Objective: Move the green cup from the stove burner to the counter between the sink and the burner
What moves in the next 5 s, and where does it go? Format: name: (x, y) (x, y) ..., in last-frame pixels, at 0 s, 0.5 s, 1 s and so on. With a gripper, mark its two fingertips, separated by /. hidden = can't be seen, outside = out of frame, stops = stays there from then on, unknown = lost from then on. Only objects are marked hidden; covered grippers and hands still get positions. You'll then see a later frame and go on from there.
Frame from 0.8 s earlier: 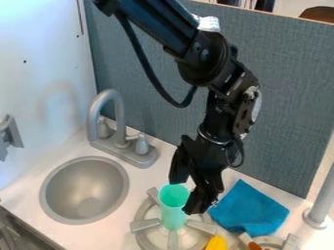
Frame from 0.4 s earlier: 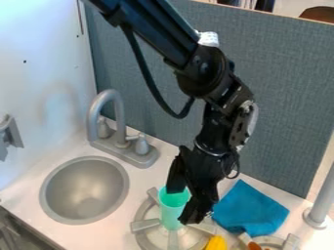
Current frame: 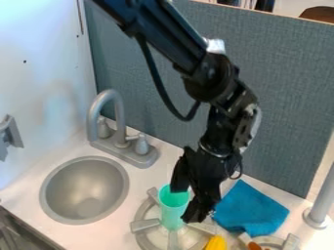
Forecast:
green plastic cup: (174, 206) (174, 206) (174, 206) (167, 201) (157, 197) (138, 204) (97, 216) (84, 220) (97, 218) (109, 214) (109, 215)
black robot gripper: (177, 190)/(189, 221) (177, 200)/(190, 229) (167, 198)/(178, 218) (164, 197)/(170, 210) (158, 196)/(161, 205) (141, 204)/(143, 213) (100, 215)/(103, 224) (86, 219)/(89, 228) (99, 218)/(101, 227) (111, 215)/(114, 224) (114, 193)/(132, 210)

